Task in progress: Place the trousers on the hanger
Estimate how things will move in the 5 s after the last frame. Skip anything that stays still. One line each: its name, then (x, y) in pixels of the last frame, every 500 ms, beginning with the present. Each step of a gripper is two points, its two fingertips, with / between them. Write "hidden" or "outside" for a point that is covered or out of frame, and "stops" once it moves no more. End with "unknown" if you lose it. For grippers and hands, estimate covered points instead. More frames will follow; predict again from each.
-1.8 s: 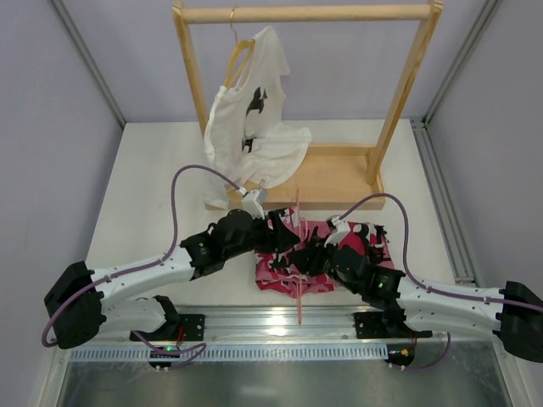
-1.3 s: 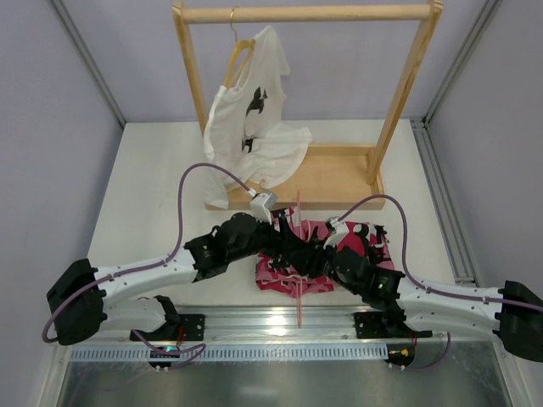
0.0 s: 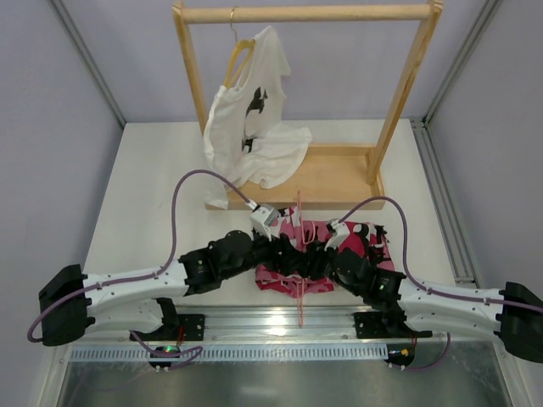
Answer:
pink wire hanger: (301, 255) (301, 256) (300, 257) (299, 257) (295, 260) (293, 261) (290, 262) (287, 263) (280, 261) (270, 256) (272, 259)
robot's left gripper: (290, 245)/(308, 255) (289, 246)/(306, 257) (278, 238)/(294, 246) (271, 242)/(286, 250) (269, 241)/(283, 250) (271, 243)/(283, 250) (278, 247)/(282, 249) (275, 244)/(276, 244) (266, 242)/(266, 242) (244, 240)/(244, 240) (258, 248)/(258, 248)
robot's right gripper: (289, 259)/(295, 258) (287, 259)/(295, 257) (283, 264)/(291, 261) (279, 266)/(288, 263) (271, 268)/(279, 265) (274, 266)/(283, 263) (298, 250)/(316, 250) (293, 250)/(309, 249) (294, 248)/(295, 248) (303, 256)/(304, 256) (322, 253)/(323, 253)

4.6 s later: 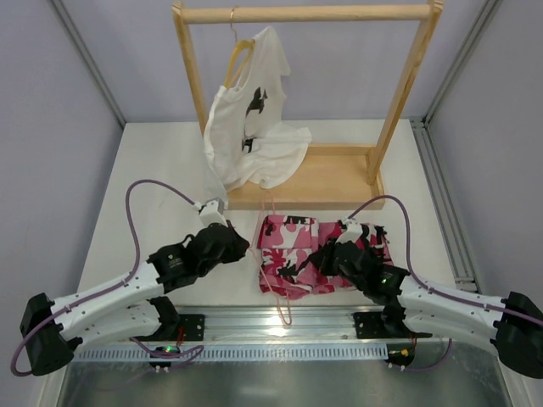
pink camouflage trousers: (321, 255) (321, 256) (312, 258) (307, 262) (310, 267) (297, 268) (305, 266) (297, 269) (297, 265) (297, 261) (300, 273)
pink wire hanger: (267, 254) (269, 259) (256, 259) (248, 261) (247, 266) (233, 270) (238, 272) (232, 271) (232, 272) (232, 273) (234, 277)
robot's left gripper: (247, 242)/(247, 242) (257, 248)/(258, 248) (242, 244)/(242, 244) (226, 243)/(226, 243) (220, 241)/(220, 241) (203, 245)/(203, 245) (208, 249)/(208, 249) (202, 245)/(203, 245) (197, 245)/(197, 245) (197, 254)/(197, 254) (202, 255)/(202, 255)
robot's right gripper: (312, 256)/(312, 256) (323, 251)/(324, 251) (331, 252)/(331, 252) (299, 249)/(299, 249) (341, 265)/(342, 265) (322, 258)/(322, 258) (329, 251)/(329, 251) (329, 265)/(329, 265) (297, 241)/(297, 241) (295, 227)/(295, 227) (335, 268)/(336, 268)

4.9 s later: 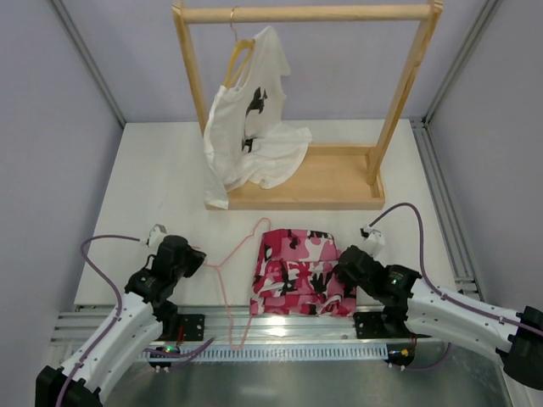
pink camouflage trousers: (301, 274) (293, 271) (288, 262) (289, 267) stops
robot's left gripper: (202, 254)/(203, 254) (195, 257)/(195, 256) (196, 250)/(196, 250) (198, 249)/(198, 249) (197, 253)/(198, 252) (197, 253)/(197, 253) (184, 260)/(194, 250) (169, 223)/(187, 211) (250, 241)/(271, 246) (304, 257)/(331, 271) (316, 270)/(330, 277)
robot's right gripper: (337, 269)/(337, 269) (323, 263)/(324, 263) (312, 249)/(323, 249) (257, 245)/(265, 241) (267, 287)/(274, 282) (276, 288)/(287, 284) (305, 262)/(322, 262) (344, 250)/(359, 257) (334, 267)/(340, 270) (334, 261)/(335, 261) (333, 262)/(334, 262)

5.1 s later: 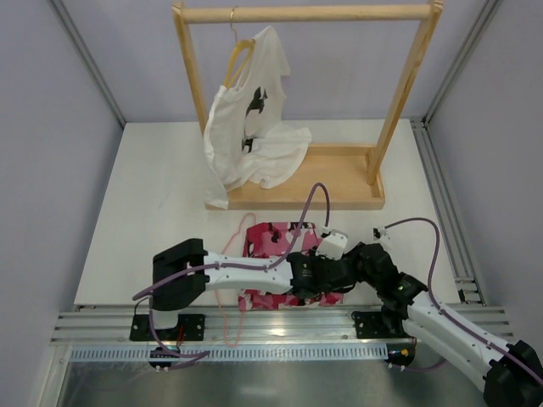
robot's left gripper: (317, 273)/(325, 276) (323, 280)/(324, 280) (322, 291)/(322, 291) (319, 284)/(319, 284) (308, 274)/(319, 280) (240, 257)/(254, 256) (229, 264)/(240, 261) (234, 261)/(245, 257) (254, 251)/(264, 248) (249, 245)/(258, 242) (233, 244)/(248, 239)
robot's right gripper: (333, 261)/(334, 262) (333, 260)/(334, 261) (334, 257)/(334, 257) (333, 249)/(334, 250) (335, 231)/(341, 235) (316, 259)/(320, 261) (284, 256)/(288, 254) (281, 299)/(285, 298) (266, 313)/(270, 311) (273, 307)/(278, 304) (301, 281)/(308, 280)

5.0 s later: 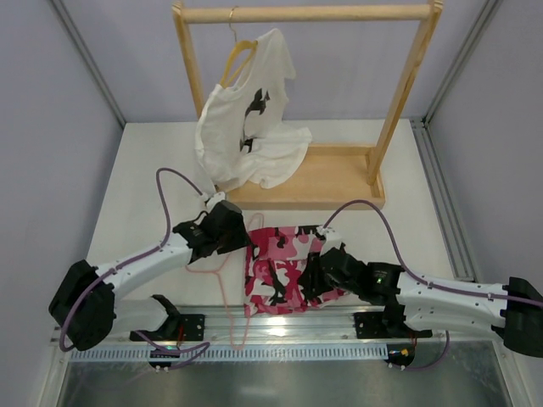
pink wire hanger: (234, 278) (235, 279) (235, 279) (234, 280) (235, 281) (240, 279) (244, 277) (247, 273) (251, 269) stops
robot's left gripper: (235, 244)/(249, 239) (203, 226)/(223, 218) (163, 210)/(183, 198) (157, 214)/(177, 202) (164, 223)/(185, 211) (182, 254)/(202, 242) (188, 259)/(206, 247) (208, 252)/(208, 252) (212, 250)/(212, 249) (212, 250)/(212, 250) (208, 246)/(208, 246)
robot's right gripper: (298, 281)/(306, 279) (292, 270)/(303, 268) (224, 275)/(237, 269) (215, 286)/(225, 280) (222, 287)/(223, 287) (231, 284)/(231, 284) (231, 277)/(231, 277) (232, 275)/(233, 274) (221, 275)/(233, 268) (227, 277)/(237, 269) (229, 279)/(240, 270)

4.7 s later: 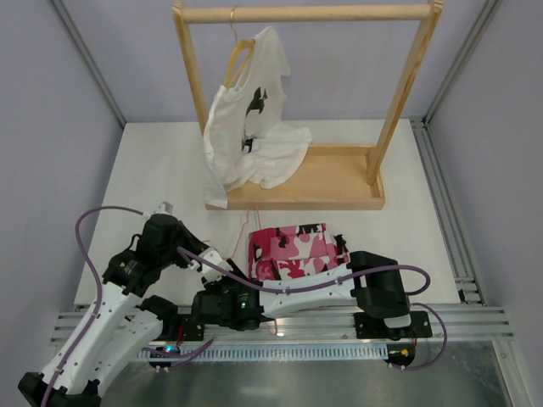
pink camouflage trousers: (299, 270) (297, 270) (296, 270) (295, 270) (294, 270) (294, 270) (294, 270) (294, 270) (297, 270) (302, 269) (311, 251)
pink wire hanger: (253, 267) (250, 267) (249, 267) (247, 266) (252, 268) (258, 272) (263, 274) (264, 275) (269, 272) (275, 267) (291, 240)
robot's left gripper: (209, 248)/(210, 248) (206, 246)/(207, 246) (209, 247)/(209, 247) (209, 243)/(209, 242) (208, 227)/(218, 219) (176, 206)/(194, 195) (211, 267)/(224, 256) (227, 274)/(241, 264) (235, 268)/(249, 258) (255, 258)/(255, 258) (290, 228)/(290, 228)
robot's right gripper: (227, 278)/(238, 270) (227, 280)/(241, 270) (228, 272)/(241, 262) (231, 263)/(235, 260) (248, 255)/(248, 254) (254, 257)/(254, 257) (261, 260)/(262, 260) (263, 261)/(263, 261) (267, 260)/(268, 260) (271, 259)/(271, 259) (276, 238)/(277, 238)

